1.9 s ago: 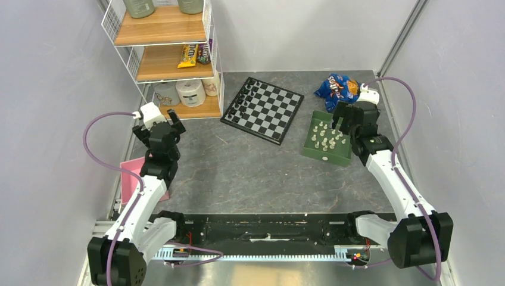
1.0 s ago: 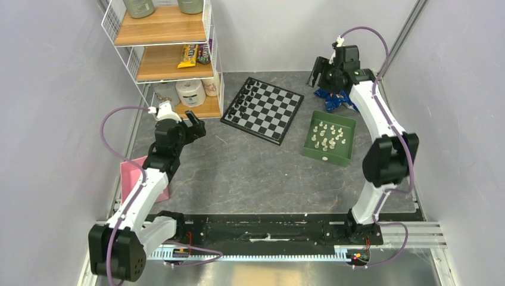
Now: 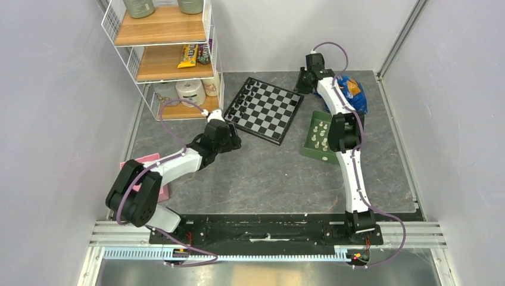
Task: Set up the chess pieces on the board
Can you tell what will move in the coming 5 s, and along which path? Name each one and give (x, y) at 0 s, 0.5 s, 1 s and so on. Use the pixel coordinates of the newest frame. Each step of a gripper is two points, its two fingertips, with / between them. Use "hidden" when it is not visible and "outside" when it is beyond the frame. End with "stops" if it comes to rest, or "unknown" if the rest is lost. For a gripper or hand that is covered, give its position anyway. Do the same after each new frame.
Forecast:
black and white chessboard: (263, 110) (263, 110) (263, 110) (264, 112) (266, 118) (262, 129) (254, 143) (249, 151) (248, 155) stops
robot's left gripper: (226, 143)/(241, 140) (240, 137)/(254, 134) (248, 136)/(262, 133) (252, 136)/(265, 134) (256, 144)/(268, 142) (254, 157)/(266, 155) (250, 175)/(262, 173) (244, 185)/(256, 183) (244, 188)/(256, 186) (239, 187)/(253, 185) (241, 185)/(255, 184)
robot's right gripper: (295, 90)/(298, 91) (292, 90)/(297, 92) (291, 91)/(297, 93) (292, 93)/(297, 95) (295, 101)/(300, 103) (290, 111)/(296, 112) (279, 122)/(285, 122) (273, 129)/(278, 129) (271, 132)/(279, 132) (271, 124)/(288, 123) (300, 126)/(318, 129)

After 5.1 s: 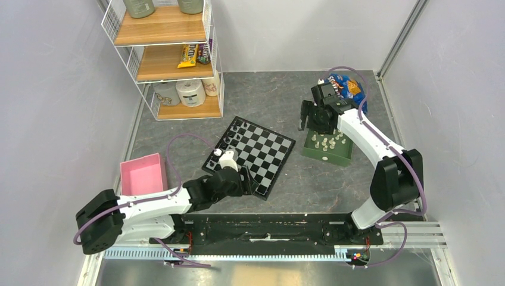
green tray: (329, 138) (329, 138) (327, 141) (324, 144) (321, 146) stops
robot's left gripper: (243, 184)/(258, 184) (236, 168)/(255, 169) (217, 152)/(240, 153) (199, 145)/(223, 144) (195, 146)/(218, 145) (193, 149)/(216, 148) (190, 147)/(213, 146) (184, 143)/(206, 140) stops
robot's right gripper: (300, 129)/(318, 132) (298, 140)/(311, 142) (291, 148)/(304, 150) (287, 156)/(300, 158) (281, 159)/(295, 160) (278, 150)/(294, 151) (305, 124)/(325, 129) (306, 126)/(312, 127) (306, 128)/(311, 129) stops

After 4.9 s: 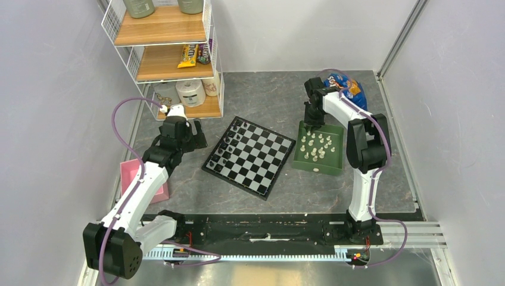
white chess pawn: (309, 133) (309, 133) (309, 130) (291, 133) (281, 137) stops
robot's right gripper: (308, 130)/(311, 131) (308, 132)/(310, 133) (310, 131)/(310, 131) (292, 127)/(292, 127) (282, 137)/(282, 137) (280, 139)/(281, 139) (276, 139)/(283, 139) (272, 128)/(292, 127) (290, 114)/(311, 116) (312, 119)/(331, 124) (321, 126)/(329, 129)

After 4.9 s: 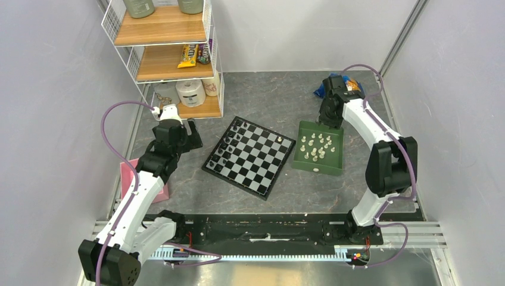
robot's right gripper: (320, 124)/(329, 127) (320, 133)/(326, 135) (320, 133)/(324, 134) (320, 134)/(323, 134) (319, 135)/(322, 135) (319, 134)/(323, 134) (319, 130)/(323, 131) (319, 131)/(323, 132) (321, 132)/(322, 132) (321, 133)/(321, 133) (317, 122)/(317, 122)

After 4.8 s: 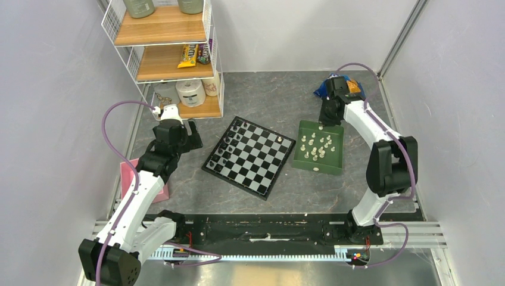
white chess pawn: (320, 127) (298, 135) (275, 143) stops
robot's right gripper: (322, 125)/(322, 125) (285, 127)/(285, 127) (275, 140)/(275, 140) (276, 143)/(276, 143) (277, 143)/(277, 143) (269, 140)/(283, 140) (291, 123)/(305, 126) (310, 131)/(317, 133) stops

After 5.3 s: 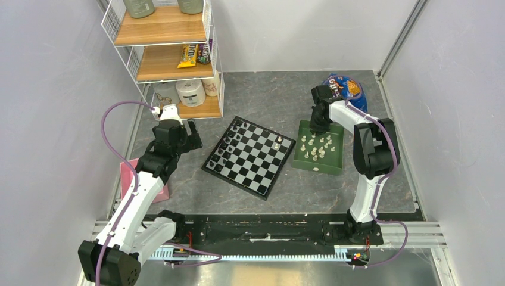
white chess pawn: (313, 135) (313, 135) (313, 132) (308, 130) (294, 138) (280, 147) (272, 152) stops
robot's right gripper: (314, 134)/(315, 134) (315, 133)/(315, 133) (316, 131)/(316, 131) (304, 126)/(304, 126) (278, 146)/(278, 146) (274, 153)/(274, 153) (273, 151)/(273, 151) (273, 150)/(273, 150) (270, 150)/(274, 150) (285, 127)/(295, 128) (315, 135)/(322, 137)

